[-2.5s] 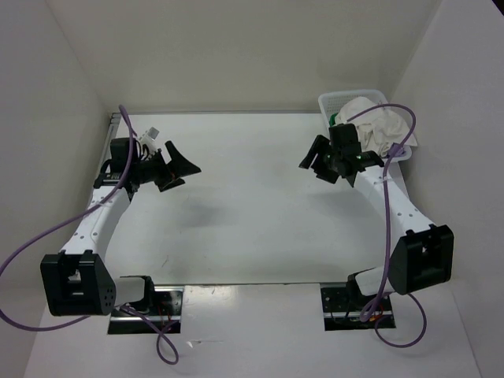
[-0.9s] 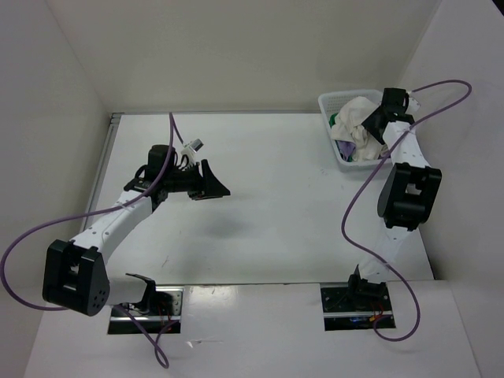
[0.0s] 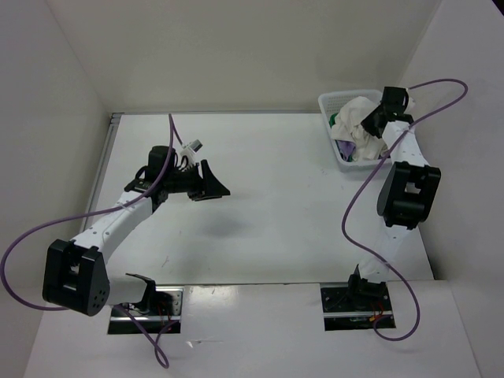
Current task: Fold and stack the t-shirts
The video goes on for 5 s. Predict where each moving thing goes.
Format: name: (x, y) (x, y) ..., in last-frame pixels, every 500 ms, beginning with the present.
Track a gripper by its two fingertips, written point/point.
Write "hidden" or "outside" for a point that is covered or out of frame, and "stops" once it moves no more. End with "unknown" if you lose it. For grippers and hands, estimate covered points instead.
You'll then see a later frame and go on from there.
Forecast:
white t-shirt: (371, 127) (353, 91) (268, 166) (247, 204) (246, 204) (245, 182) stops
robot's left gripper: (223, 195)/(230, 192) (209, 173)/(217, 169) (181, 162)/(188, 153) (177, 198)/(190, 191) (191, 222)/(200, 217) (197, 166)/(199, 165) (181, 191)/(194, 182) (185, 198)/(185, 198) (162, 187)/(182, 176) (153, 216)/(160, 209) (143, 215)/(147, 209)
robot's right gripper: (365, 127)/(365, 127) (353, 54)/(353, 54) (291, 78)/(291, 78) (294, 158)/(301, 163) (308, 195)/(313, 199) (306, 203)/(315, 211) (301, 206)/(308, 212) (303, 205)/(303, 205) (309, 201)/(309, 201) (310, 213)/(310, 213) (309, 212)/(309, 212)

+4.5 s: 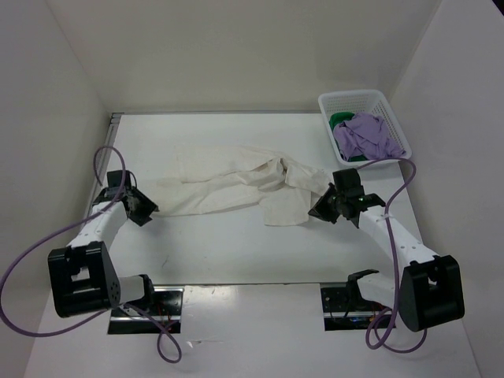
white t-shirt: (243, 183) (242, 183) (241, 183) (222, 156) (172, 156) (151, 174) (156, 178) (157, 178) (198, 197) (209, 202) (209, 202)
robot's left gripper: (152, 217)/(158, 210) (143, 215)/(147, 209) (147, 206)/(147, 206) (131, 114)/(131, 114) (98, 61)/(98, 61) (129, 130)/(129, 130) (138, 148)/(138, 148) (140, 148)/(140, 148) (145, 152)/(145, 152) (151, 157)/(151, 157) (154, 154)/(154, 154)
robot's right gripper: (310, 212)/(310, 212) (309, 212)/(309, 212) (308, 210)/(308, 210) (321, 99)/(321, 99) (376, 25)/(376, 25) (247, 182)/(252, 184) (212, 153)/(223, 157) (212, 171)/(212, 171) (261, 208)/(262, 208) (274, 232)/(286, 236) (269, 232)/(280, 234)

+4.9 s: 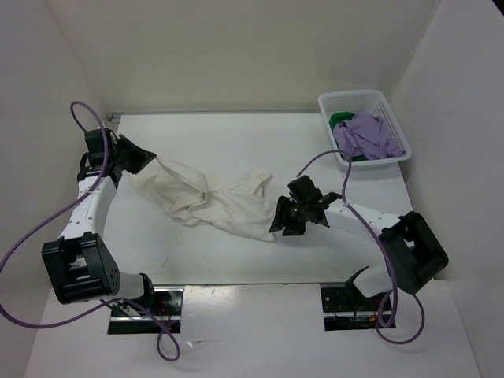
white t-shirt: (209, 202) (209, 202) (209, 202) (210, 195) (210, 178) (242, 131) (234, 154) (226, 99) (232, 113) (237, 162) (237, 162)
robot's left gripper: (154, 154)/(154, 154) (154, 153)/(154, 153) (154, 153)/(154, 153) (154, 154)/(154, 154) (152, 117)/(152, 117) (77, 28)/(77, 28) (120, 90)/(120, 90) (99, 43)/(99, 43) (122, 111)/(122, 111) (144, 199)/(144, 199) (142, 194)/(142, 194)
robot's right gripper: (270, 231)/(282, 234) (262, 231)/(273, 233) (261, 237)/(272, 238) (269, 242)/(269, 242) (257, 159)/(257, 159) (375, 36)/(375, 36) (300, 54)/(300, 54) (337, 10)/(337, 10) (313, 121)/(313, 121) (317, 209)/(317, 209) (316, 198)/(316, 198)

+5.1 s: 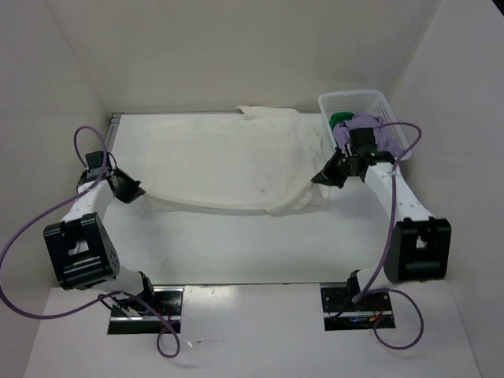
white t-shirt: (237, 161) (237, 154) (237, 152) (237, 152) (230, 153) (217, 157) (217, 157) (219, 159) (237, 179) (238, 183) (238, 183)
robot's left gripper: (143, 191)/(143, 191) (143, 177)/(143, 177) (144, 173)/(148, 167) (145, 198)/(149, 190) (147, 195)/(147, 195) (129, 202)/(129, 202) (134, 201)/(134, 201) (138, 205)/(138, 205) (142, 223)/(142, 223) (129, 216)/(142, 195) (195, 198)/(195, 198)
robot's right gripper: (313, 180)/(313, 180) (309, 143)/(309, 143) (307, 138)/(309, 140) (313, 146)/(313, 146) (312, 177)/(319, 182) (308, 187)/(316, 193) (301, 186)/(309, 192) (312, 197)/(312, 197) (325, 213)/(328, 215) (315, 210)/(316, 210) (281, 211)/(288, 214)

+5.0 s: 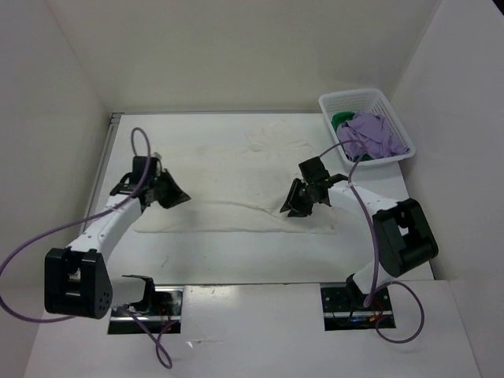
white t-shirt: (238, 183) (238, 183) (238, 183) (238, 183) (238, 183) (238, 185) (240, 191) (242, 199) stops
robot's left gripper: (188, 198)/(188, 198) (199, 211)/(199, 211) (190, 215)/(191, 214) (189, 213)/(190, 213) (199, 214)/(200, 214) (188, 226)/(189, 226) (185, 241)/(185, 241) (170, 147)/(170, 147) (161, 153)/(171, 146) (156, 152)/(164, 147) (162, 151)/(162, 151)
robot's right gripper: (281, 211)/(288, 214) (278, 216)/(284, 219) (281, 216)/(281, 216) (262, 183)/(268, 185) (267, 205)/(267, 205) (267, 224)/(267, 224) (270, 245)/(270, 245) (272, 200)/(272, 200) (266, 194)/(266, 194) (265, 195)/(265, 195) (263, 173)/(267, 175)

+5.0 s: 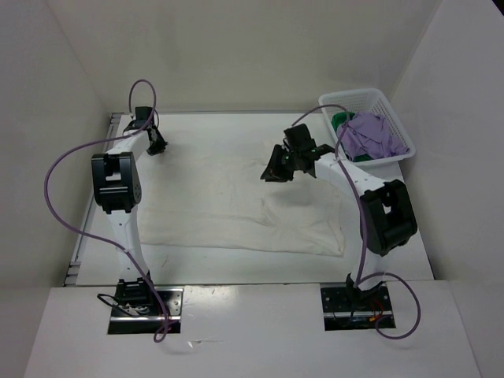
white t-shirt: (243, 200) (243, 200) (243, 200) (243, 200) (243, 199) (243, 201) (243, 209) (243, 217) stops
robot's left gripper: (162, 151)/(162, 151) (164, 156)/(164, 156) (167, 156)/(167, 156) (167, 156)/(167, 156) (168, 154)/(168, 154) (159, 152)/(159, 152) (152, 174)/(152, 174) (146, 177)/(146, 177) (143, 193)/(148, 188) (174, 179)/(178, 176) (182, 194)/(182, 194)
robot's right gripper: (262, 177)/(266, 179) (283, 125)/(291, 128) (291, 131)/(300, 133) (291, 132)/(295, 133) (291, 131)/(291, 131) (313, 142)/(313, 142) (325, 186)/(325, 186) (329, 205)/(329, 205) (329, 218)/(332, 219) (298, 205)/(298, 205) (287, 201)/(295, 203)

